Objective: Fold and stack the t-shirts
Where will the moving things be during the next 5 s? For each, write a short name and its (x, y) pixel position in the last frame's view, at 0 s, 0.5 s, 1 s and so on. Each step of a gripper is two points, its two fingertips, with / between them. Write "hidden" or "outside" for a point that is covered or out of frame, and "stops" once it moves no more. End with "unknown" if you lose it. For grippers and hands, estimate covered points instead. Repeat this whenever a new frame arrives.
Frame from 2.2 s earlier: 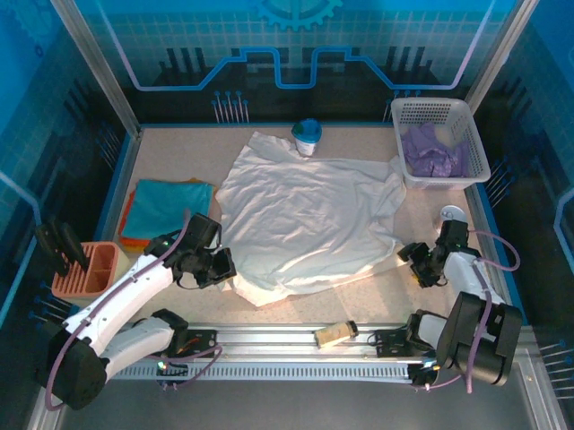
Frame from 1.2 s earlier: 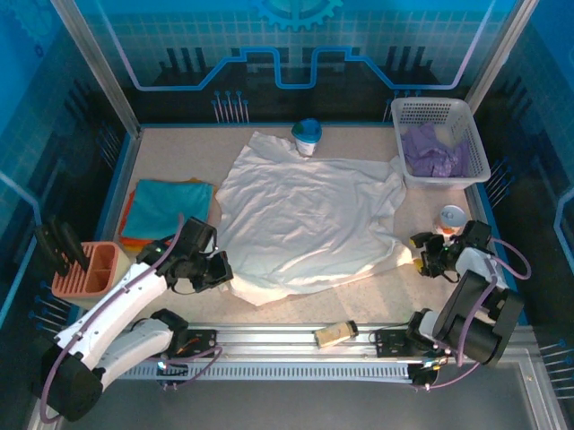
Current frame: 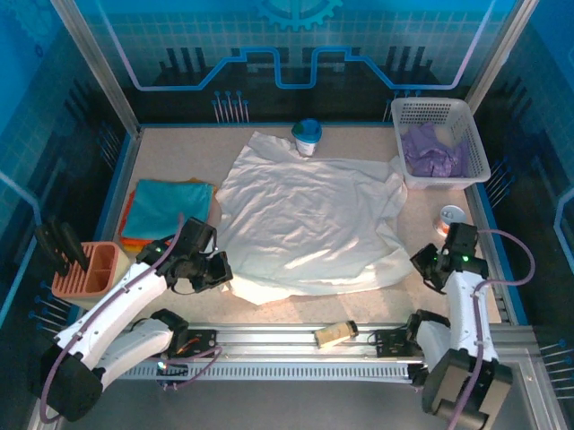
robot's left gripper: (229, 279)/(230, 278) (231, 268)/(231, 267) (229, 256)/(240, 252) (224, 266)/(233, 261) (233, 276)/(239, 272) (234, 277)/(243, 271) (236, 273)/(241, 270) (235, 268)/(235, 268) stops
robot's right gripper: (418, 264)/(419, 265) (397, 249)/(398, 249) (385, 230)/(412, 243) (398, 238)/(418, 260) (399, 240)/(414, 261) (401, 240)/(415, 262) (403, 240)/(416, 262) (415, 245)/(426, 266) (404, 261)/(412, 281) (404, 271)/(410, 290) (407, 269)/(411, 285)

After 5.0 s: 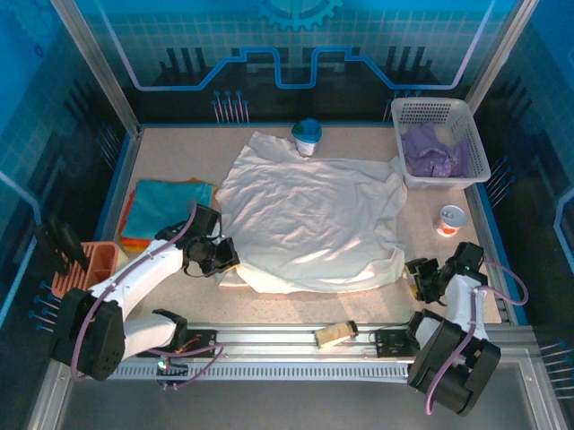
white t-shirt: (306, 221) (306, 221) (306, 221) (307, 222) (307, 222) (307, 221) (305, 201) (313, 166) (307, 203) (296, 258) (300, 252)
robot's left gripper: (236, 264)/(236, 264) (236, 264)/(236, 264) (237, 263)/(237, 263) (238, 264)/(238, 264) (238, 265)/(238, 265) (237, 266)/(237, 266) (234, 210)/(234, 210) (203, 123)/(204, 123) (126, 135)/(126, 135) (189, 119)/(189, 119) (226, 135)/(226, 135)
robot's right gripper: (407, 269)/(411, 285) (408, 278)/(411, 286) (418, 256)/(427, 272) (406, 265)/(418, 278) (414, 273)/(416, 276) (412, 252)/(413, 253) (419, 201)/(419, 201) (448, 132)/(448, 133) (511, 130)/(512, 130) (462, 149)/(462, 149) (415, 175)/(415, 175)

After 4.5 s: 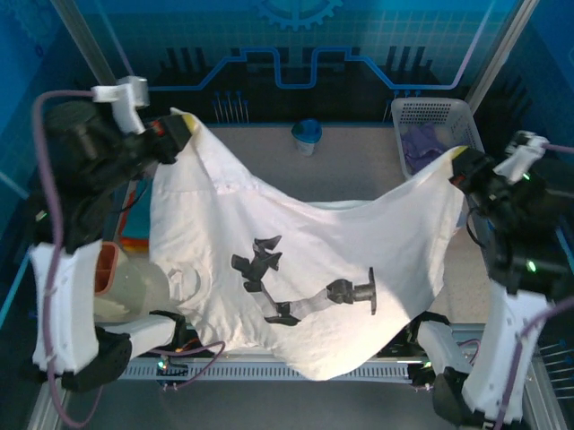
white t-shirt: (296, 258) (300, 252) (303, 247) (305, 249) (306, 254) (307, 258) (308, 258) (309, 258) stops
robot's left gripper: (190, 119)/(190, 119) (226, 135)/(226, 135) (234, 137)/(234, 137) (233, 171)/(233, 171) (230, 213)/(230, 213) (219, 231)/(227, 224) (215, 233)/(224, 226) (224, 217)/(234, 211) (229, 200)/(238, 196) (223, 197)/(231, 194) (221, 195)/(229, 192)
robot's right gripper: (460, 150)/(460, 150) (415, 175)/(415, 175) (416, 160)/(416, 161) (414, 192)/(414, 192) (411, 211)/(412, 211) (410, 215)/(420, 224) (385, 206)/(399, 216) (384, 212)/(396, 220) (393, 209)/(405, 218) (383, 210)/(398, 220) (398, 212)/(413, 222)

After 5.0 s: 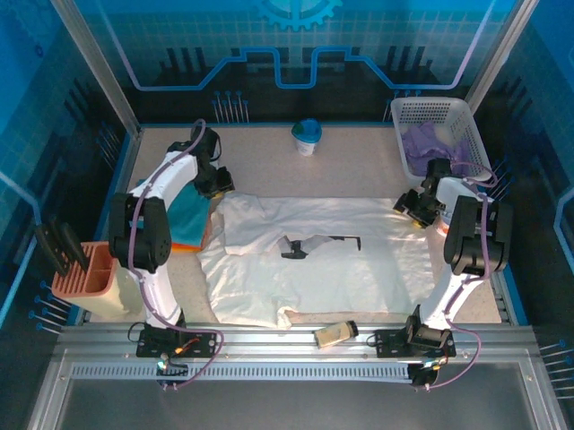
robot's left gripper: (221, 195)/(229, 192) (223, 196)/(230, 194) (228, 195)/(228, 195) (215, 200)/(215, 200) (206, 215)/(216, 211) (220, 242)/(234, 237) (229, 249)/(237, 246) (234, 249)/(234, 249) (236, 257)/(236, 257) (223, 242)/(237, 238) (248, 219)/(260, 216)
robot's right gripper: (398, 212)/(412, 222) (393, 205)/(409, 214) (391, 212)/(404, 220) (399, 217)/(410, 224) (399, 217)/(411, 225) (391, 210)/(409, 221) (386, 212)/(404, 223) (386, 214)/(403, 224) (386, 216)/(403, 226) (381, 215)/(400, 223) (362, 212)/(382, 216)

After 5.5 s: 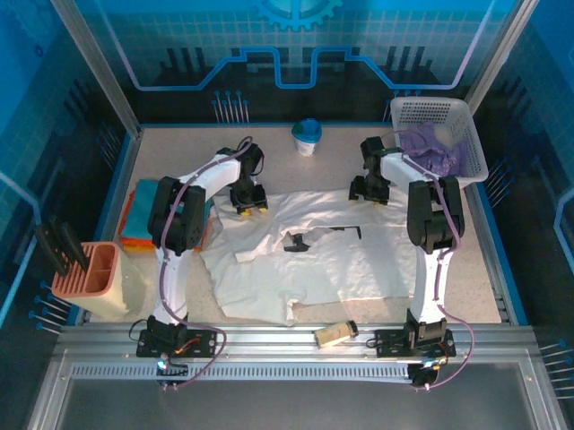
white t-shirt: (313, 250) (314, 241) (314, 241) (314, 241) (314, 241) (314, 241) (317, 244) (316, 241) (316, 234) (317, 226) (317, 226)
robot's left gripper: (249, 214)/(261, 211) (248, 203)/(259, 200) (233, 218)/(247, 214) (218, 284)/(232, 277) (221, 304)/(235, 295) (225, 301)/(235, 294) (226, 301)/(230, 298) (232, 288)/(232, 287) (241, 244)/(241, 244) (236, 227)/(244, 223) (237, 254)/(250, 247)
robot's right gripper: (355, 200)/(374, 203) (354, 199)/(374, 202) (358, 200)/(388, 206) (378, 237)/(405, 249) (399, 268)/(415, 285) (401, 286)/(411, 300) (407, 295)/(410, 299) (406, 290)/(407, 291) (407, 255)/(407, 256) (398, 235)/(404, 245) (381, 216)/(401, 239)

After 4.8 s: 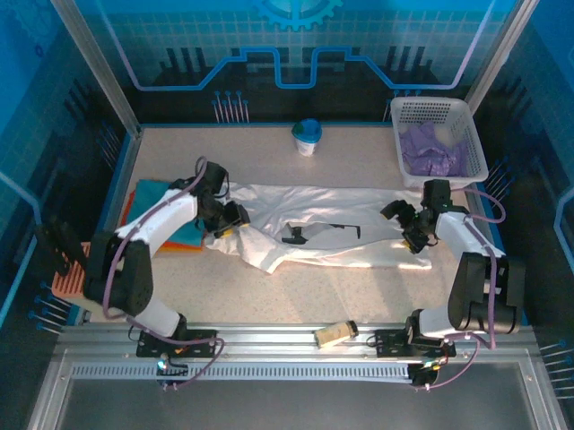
robot's left gripper: (233, 232)/(246, 226) (241, 274)/(253, 267) (250, 261)/(256, 257) (252, 260)/(254, 259) (254, 258)/(255, 258) (254, 259)/(254, 259) (256, 245)/(256, 245) (260, 223)/(260, 223) (252, 216)/(252, 216) (255, 216)/(256, 216) (262, 194)/(270, 192)
robot's right gripper: (385, 217)/(402, 241) (380, 220)/(401, 242) (400, 236)/(415, 254) (414, 235)/(424, 246) (416, 239)/(425, 247) (419, 240)/(423, 243) (421, 239)/(422, 239) (420, 236)/(421, 236) (422, 232)/(422, 233) (422, 229)/(422, 229) (420, 225)/(421, 226)

